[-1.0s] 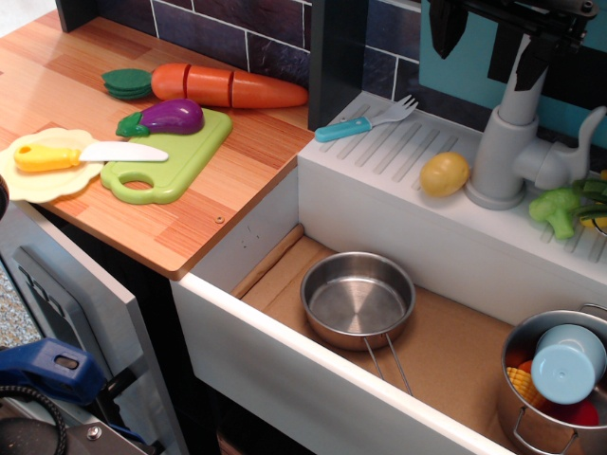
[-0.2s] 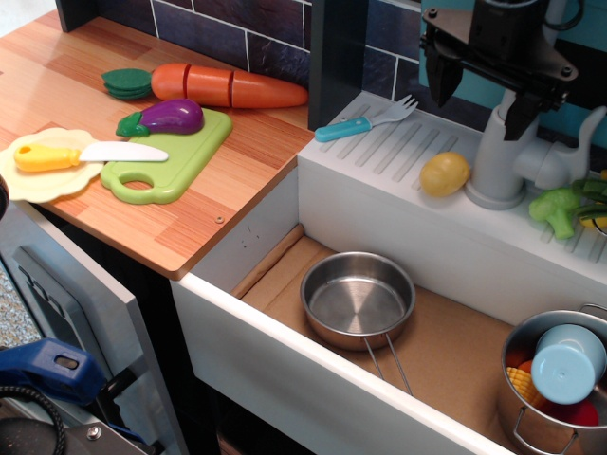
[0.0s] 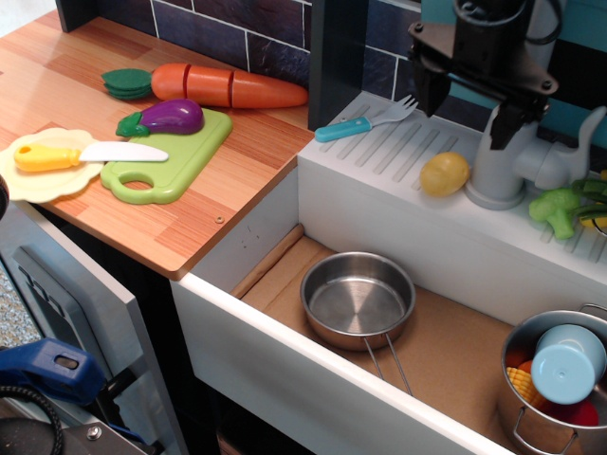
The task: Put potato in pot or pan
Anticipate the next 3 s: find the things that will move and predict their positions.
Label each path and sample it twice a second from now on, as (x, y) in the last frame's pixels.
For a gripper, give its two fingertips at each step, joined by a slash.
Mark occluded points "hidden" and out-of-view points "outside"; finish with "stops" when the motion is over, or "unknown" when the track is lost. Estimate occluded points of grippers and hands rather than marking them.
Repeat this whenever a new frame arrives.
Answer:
yellow toy potato: (445, 174) (445, 174) (445, 174) (437, 178) (426, 184) (408, 224) (377, 301)
black robot gripper: (429, 117)/(495, 149) (421, 141)/(483, 170) (414, 165)/(471, 191) (408, 181)/(460, 204) (404, 192)/(448, 209) (385, 202)/(439, 224) (356, 228)/(420, 253)

